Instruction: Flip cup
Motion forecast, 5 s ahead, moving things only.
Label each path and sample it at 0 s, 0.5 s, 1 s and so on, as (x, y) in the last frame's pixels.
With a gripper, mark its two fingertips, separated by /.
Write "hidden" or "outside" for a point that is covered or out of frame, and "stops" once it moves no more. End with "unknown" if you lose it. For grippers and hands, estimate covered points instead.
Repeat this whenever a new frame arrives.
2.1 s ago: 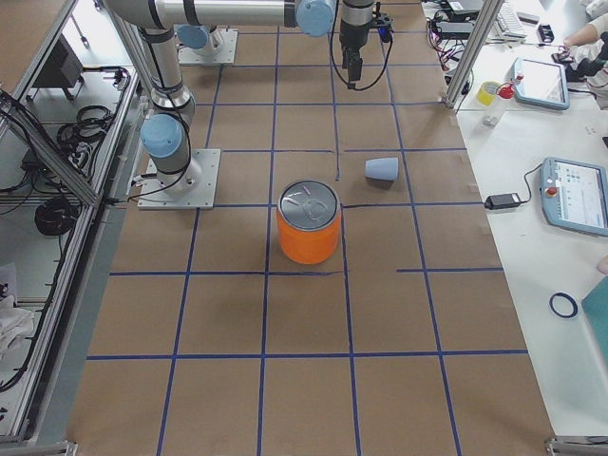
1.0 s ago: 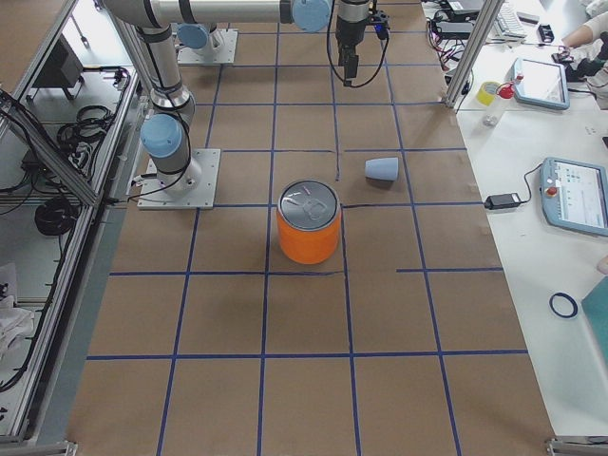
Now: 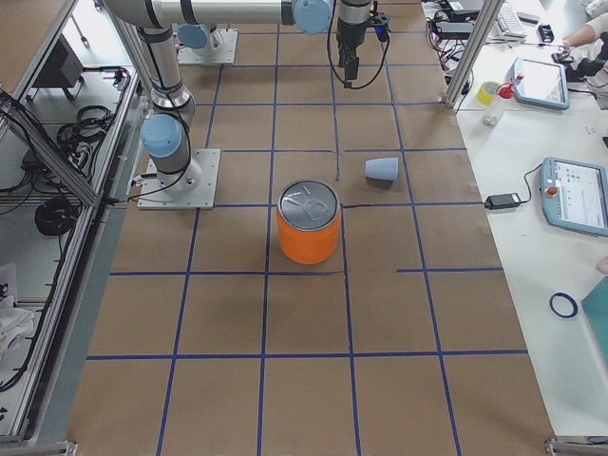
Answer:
light blue cup: (382, 169) (382, 169) (382, 169) (382, 169) (382, 169) (382, 169) (382, 167) (383, 157) (380, 136) (374, 106) (363, 85)
robot's right gripper: (342, 68)/(347, 87) (347, 75)/(352, 94) (366, 97)/(371, 116) (386, 133)/(390, 153) (390, 153)/(391, 172) (389, 159)/(389, 178) (388, 163)/(387, 181) (389, 161)/(389, 177) (388, 132)/(392, 147) (377, 96)/(388, 107) (359, 81)/(375, 86)

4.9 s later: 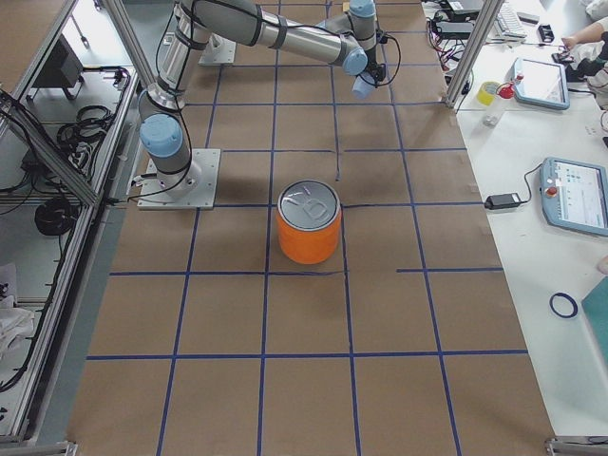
light blue cup: (364, 85) (357, 81) (350, 76) (345, 75) (343, 76) (342, 77) (341, 76) stops
robot's left gripper: outside outside outside outside outside outside outside outside/(339, 2) (346, 36)/(347, 39) (341, 61)/(342, 61) (342, 70)/(344, 67)
robot's right gripper: (360, 83)/(377, 88) (346, 73)/(363, 72) (339, 72)/(357, 69) (333, 74)/(350, 71) (332, 76)/(349, 73) (332, 73)/(352, 70) (338, 68)/(359, 64) (353, 77)/(377, 79) (355, 85)/(376, 96) (351, 73)/(357, 91) (352, 69)/(357, 87)

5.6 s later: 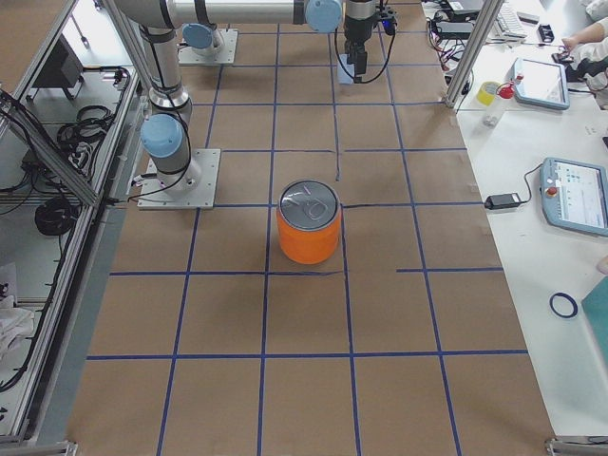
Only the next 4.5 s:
light blue cup: (347, 69) (356, 54) (364, 39) hidden hidden hidden hidden hidden hidden hidden
robot's left gripper: (349, 63)/(350, 63) (363, 40)/(363, 40) (370, 28)/(370, 29) (364, 34)/(364, 34) (362, 34)/(362, 37) (363, 16)/(361, 28) outside/(348, 2) outside outside outside

